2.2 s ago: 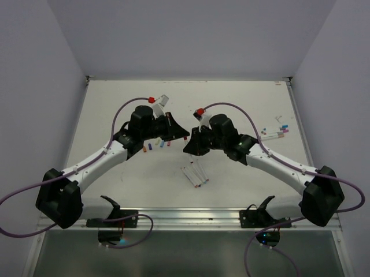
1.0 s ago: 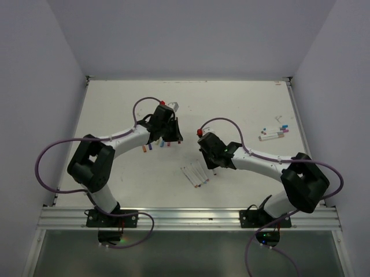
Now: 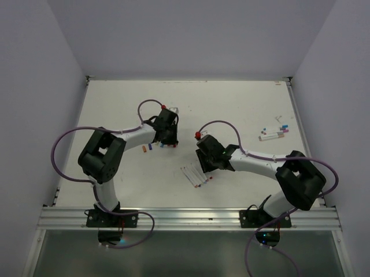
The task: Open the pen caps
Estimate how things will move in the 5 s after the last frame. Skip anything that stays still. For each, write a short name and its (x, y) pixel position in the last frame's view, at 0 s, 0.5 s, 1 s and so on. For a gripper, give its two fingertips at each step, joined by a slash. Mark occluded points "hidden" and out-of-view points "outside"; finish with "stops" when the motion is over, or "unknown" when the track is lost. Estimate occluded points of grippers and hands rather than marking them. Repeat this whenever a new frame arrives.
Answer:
white pen with peach tip: (271, 138) (271, 138) hidden (271, 138) (271, 138) (272, 139) (274, 141) (271, 140) (247, 139) (202, 149) (194, 149)
peach pen cap: (281, 136) (281, 136) hidden hidden hidden hidden hidden hidden hidden (194, 137) (186, 136)
pink pen cap: (286, 131) (286, 131) hidden hidden hidden hidden hidden hidden hidden (281, 123) (281, 123)
robot's left gripper: (176, 143)/(176, 143) (172, 141)/(177, 141) (172, 129)/(179, 130) (173, 123)/(181, 124) (177, 130)/(184, 132) (178, 131)/(184, 133) (178, 132)/(185, 134) (179, 134)/(186, 136) (186, 137)/(191, 138) (183, 130)/(188, 130) (183, 132)/(188, 131)
robot's right gripper: (203, 168)/(208, 166) (207, 155)/(215, 153) (232, 144)/(240, 145) (256, 142)/(263, 146) (265, 134)/(272, 139) (270, 136)/(276, 141) (268, 138)/(273, 142) (272, 147)/(272, 147) (241, 129)/(242, 129) (201, 151)/(202, 151) (194, 147)/(194, 146)

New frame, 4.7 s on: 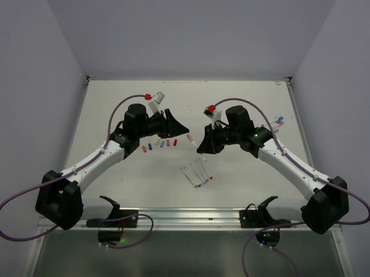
white pen with peach tip: (198, 150) (191, 148) (190, 147) (188, 146) (188, 145) (199, 146) (209, 155) (211, 164) stops
peach pen cap: (190, 138) (184, 136) (184, 134) (184, 134) (184, 132) (179, 131) (180, 138) (184, 142) (184, 141) (182, 141) (180, 141)
robot's left gripper: (183, 130)/(188, 130) (184, 131)/(188, 130) (184, 131)/(188, 130) (186, 129)/(186, 129) (186, 130)/(187, 130) (180, 128)/(180, 128) (184, 137)/(184, 137) (186, 143)/(186, 143) (186, 141)/(187, 141) (180, 140)/(181, 140) (177, 140)/(183, 140)
robot's right gripper: (198, 150)/(198, 150) (191, 147)/(191, 147) (189, 146)/(189, 146) (188, 145)/(189, 144) (184, 146)/(185, 145) (196, 147)/(197, 146) (212, 152)/(214, 152) (211, 163)/(212, 163) (207, 165)/(213, 163) (219, 141)/(228, 140) (243, 135)/(252, 138)

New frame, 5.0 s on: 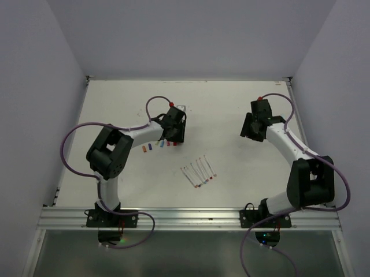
white pen with grey tip: hidden (268, 136) (268, 136) (269, 138) (263, 136) (232, 132) (204, 140) (197, 141) (195, 142) (193, 143) (203, 147)
grey pen cap: hidden hidden hidden hidden hidden (231, 118) (198, 127) (191, 128) (190, 129) stops
robot's left gripper: (177, 140)/(183, 140) (180, 124)/(187, 125) (181, 119)/(187, 121) (178, 121)/(185, 123) (182, 123)/(188, 125) (194, 131)/(199, 132) (189, 127)/(194, 126) (190, 126)/(194, 125) (193, 125)/(193, 125) (193, 128)/(193, 128) (191, 127)/(191, 127)
robot's right gripper: (243, 135)/(252, 138) (257, 137)/(264, 141) (257, 135)/(264, 139) (263, 139)/(263, 140) (272, 137)/(272, 138) (227, 137)/(227, 137) (205, 146)/(205, 146) (199, 146)/(199, 146) (195, 146)/(197, 145) (190, 144)/(190, 144) (201, 145)/(203, 145)

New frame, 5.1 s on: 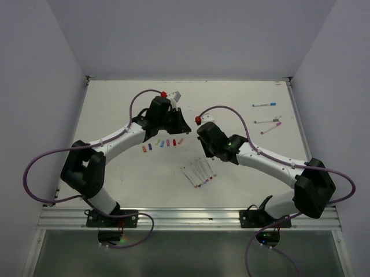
white pen with grey tip: (208, 149) (213, 155) (215, 160) stops
grey pen cap: (187, 132) (191, 136) stops
white pen with pink tip: (271, 129) (271, 129) (271, 129) (271, 129) hidden hidden (271, 129) (270, 128) (269, 127) (246, 128) (221, 130)
pink pen cap: (279, 124) (279, 124) (279, 124) (279, 124) hidden hidden hidden (279, 123) hidden hidden (218, 117)
white pen with dark grey cap: (267, 121) (267, 121) (267, 121) (267, 121) hidden hidden (267, 121) (267, 121) (261, 115) hidden hidden
robot's left gripper: (189, 130)/(190, 130) (193, 136)/(193, 136) (194, 139)/(195, 139) (190, 138)/(191, 138) (186, 136)/(191, 137) (184, 129)/(193, 130) (184, 112)/(195, 114) (183, 125)/(193, 127) (183, 125)/(193, 127) (183, 128)/(192, 130) (185, 128)/(192, 128)
robot's right gripper: (208, 148)/(209, 147) (215, 155)/(216, 155) (214, 162)/(216, 161) (211, 161)/(219, 158) (236, 134)/(246, 135) (250, 136)/(258, 139) (259, 131)/(267, 135) (260, 127)/(267, 131) (265, 131)/(267, 132) (265, 138)/(267, 139) (217, 138)/(218, 138)

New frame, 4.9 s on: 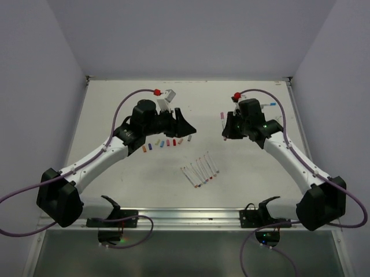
white pen with pink tip: (224, 128) (211, 135) (199, 142) (195, 145) (196, 142) (209, 142) (220, 146) (218, 154) (217, 158) stops
pink pen cap: (222, 115) (207, 123) (192, 130) (190, 131) (192, 128) (194, 129) (196, 133) (197, 136) stops
robot's left gripper: (187, 129)/(195, 130) (188, 127)/(194, 127) (190, 128)/(194, 127) (193, 127)/(193, 127) (194, 128)/(194, 128) (198, 122)/(199, 122) (200, 135)/(200, 135) (198, 136)/(199, 136) (197, 136)/(198, 136) (194, 136)/(199, 136) (192, 133)/(199, 133)
robot's right gripper: (224, 133)/(226, 133) (201, 150)/(203, 149) (197, 148)/(198, 147) (195, 148)/(197, 147) (192, 146)/(192, 146) (204, 144)/(206, 143) (221, 150)/(222, 150) (217, 156)/(219, 156) (216, 159)/(220, 158) (214, 158)/(219, 156) (220, 141)/(230, 141)

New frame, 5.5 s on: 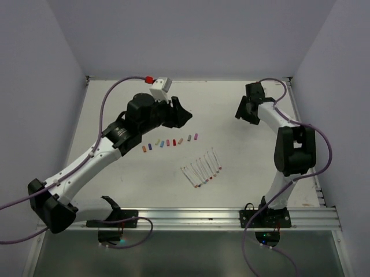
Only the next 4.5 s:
white pen with dark grey cap: hidden (256, 113) (256, 118) (250, 122) (221, 127) (200, 142) (193, 147) (192, 144) stops
robot's left gripper: (181, 112)/(191, 114) (175, 136)/(184, 139) (174, 136)/(183, 139) (176, 144)/(183, 146) (185, 139)/(191, 140) (187, 136)/(193, 135) (188, 133)/(193, 132) (189, 132)/(192, 131) stops
robot's right gripper: (240, 118)/(250, 122) (244, 114)/(253, 119) (250, 116)/(252, 117) (253, 133)/(254, 134) (218, 134)/(220, 134) (203, 149)/(204, 149) (196, 153)/(197, 152) (193, 150)/(195, 149) (192, 151)/(195, 149) (186, 150)/(187, 149)

